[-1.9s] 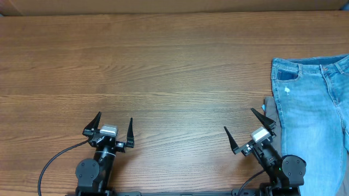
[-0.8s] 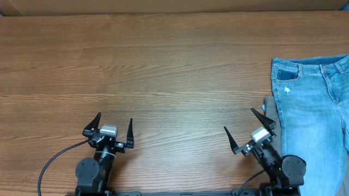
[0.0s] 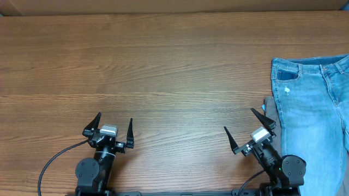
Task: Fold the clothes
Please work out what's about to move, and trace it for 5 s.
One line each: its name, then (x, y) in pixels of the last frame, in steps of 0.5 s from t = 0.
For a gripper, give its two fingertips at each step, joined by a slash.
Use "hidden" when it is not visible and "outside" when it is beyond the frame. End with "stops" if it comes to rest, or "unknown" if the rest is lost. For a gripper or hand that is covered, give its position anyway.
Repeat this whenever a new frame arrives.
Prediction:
robot's left gripper: (100, 113)/(130, 119) (100, 113)/(130, 119) (100, 113)/(130, 119) (100, 113)/(130, 119) (100, 113)/(130, 119) (100, 113)/(130, 119) (106, 112)/(135, 120) (117, 114)/(144, 127) (100, 100)/(132, 111) (101, 83)/(133, 92) (103, 83)/(135, 93)
robot's right gripper: (225, 128)/(249, 110) (225, 128)/(249, 110) (225, 128)/(249, 110) (225, 128)/(249, 110) (225, 128)/(249, 110) (225, 128)/(250, 109) (225, 127)/(250, 109) (220, 134)/(243, 111) (222, 127)/(243, 105) (223, 85)/(243, 77) (234, 53)/(257, 58)

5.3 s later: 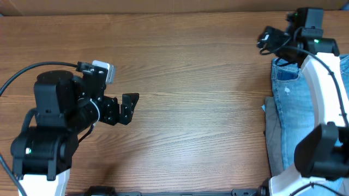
blue jeans: (313, 123) (313, 123) (314, 122) (308, 116) (292, 102) (251, 112) (216, 126) (216, 126) (216, 126) (207, 121) (178, 105)
robot's left gripper: (106, 86)/(136, 94) (112, 86)/(140, 91) (114, 90)/(141, 95) (114, 94)/(141, 99) (104, 85)/(134, 89) (18, 70)/(71, 71) (42, 73)/(86, 71) (110, 52)/(138, 54) (133, 69)/(152, 69) (155, 73)/(156, 73) (105, 34)/(106, 34)
robot's right gripper: (262, 41)/(282, 51) (266, 60)/(281, 69) (277, 70)/(277, 70) (328, 43)/(329, 43) outside (143, 44)/(163, 35) (198, 19)/(226, 16) (233, 40)/(263, 38) (217, 49)/(249, 46) (215, 50)/(245, 48) (216, 50)/(244, 48)

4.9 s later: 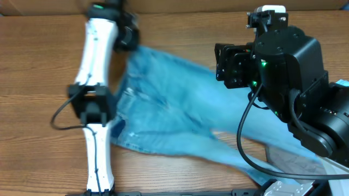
blue jeans: (194, 113) (111, 74) (108, 74) (108, 74) (108, 74) (108, 74) (108, 73) (109, 71) stops
robot's left gripper: (131, 46)/(132, 46) (13, 42)/(34, 30) (5, 49)/(31, 35) outside/(21, 49) (25, 105)/(54, 87) (46, 115)/(71, 100) stops
robot's right gripper: (216, 50)/(244, 48) (215, 52)/(245, 51) (239, 45)/(271, 54) (236, 61)/(263, 69) (240, 94)/(263, 102) (239, 112)/(254, 121) (246, 118)/(246, 118) (256, 65)/(257, 66) (254, 91)/(268, 98) (250, 80)/(259, 86) (254, 83)/(260, 87)

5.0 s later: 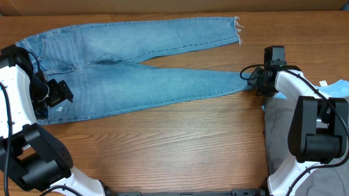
blue jeans: (110, 69) (110, 68) (112, 67) (113, 69) (113, 69) (113, 69) (110, 82) (107, 101) (108, 99) (111, 96) (113, 94)
robot's left gripper: (47, 116)/(72, 101) (47, 116)/(72, 101) (47, 116)/(72, 101) (47, 118)/(72, 103) (43, 122)/(52, 114) (55, 125)/(68, 111) (58, 132)/(59, 132) (36, 159)/(37, 153) (41, 146)/(47, 131) (30, 151)/(38, 130) (28, 160)/(37, 137)
robot's right gripper: (254, 83)/(260, 87) (251, 49)/(251, 49) (259, 70)/(259, 70) (252, 94)/(271, 100) (247, 88)/(262, 93) (235, 80)/(247, 85) (238, 75)/(252, 81) (244, 85)/(257, 91) (235, 101)/(244, 105) (245, 89)/(245, 90) (249, 83)/(262, 90)

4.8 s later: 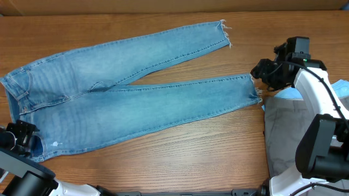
robot's left gripper: (30, 153)/(38, 131) (21, 171)/(24, 157) (24, 169)/(26, 155) (29, 167)/(29, 167) (26, 175)/(30, 156) (25, 169)/(27, 161) (26, 166)/(27, 165) (20, 164)/(21, 163) (23, 165)/(24, 164) stops
robot's right gripper: (251, 74)/(263, 81) (249, 92)/(261, 100) (248, 95)/(261, 102) (248, 94)/(262, 103) (251, 95)/(267, 106) (251, 96)/(267, 106) (251, 96)/(267, 107) (268, 99)/(279, 111) (250, 101)/(259, 111) (253, 95)/(259, 102) (258, 99)/(258, 99)

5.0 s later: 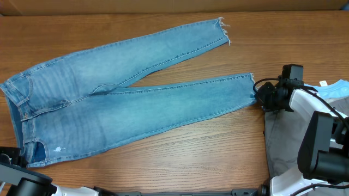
blue jeans: (113, 94) (122, 101) (133, 109) (131, 102) (129, 95) (126, 93) (122, 93) (119, 94) stops
robot's left gripper: (25, 166)/(25, 165) (29, 173)/(29, 172) (9, 186)/(9, 185) outside outside outside outside outside/(1, 114) outside/(6, 105) (6, 126)/(21, 105) (32, 133)/(45, 115)
robot's right gripper: (258, 99)/(258, 99) (275, 93)/(275, 93) (306, 78)/(306, 78) (287, 52)/(287, 52) (261, 37)/(261, 37) (249, 34)/(249, 34) (246, 30)/(246, 30) (236, 31)/(248, 42) (233, 41)/(247, 52) (232, 58)/(246, 69) (240, 49)/(249, 54)

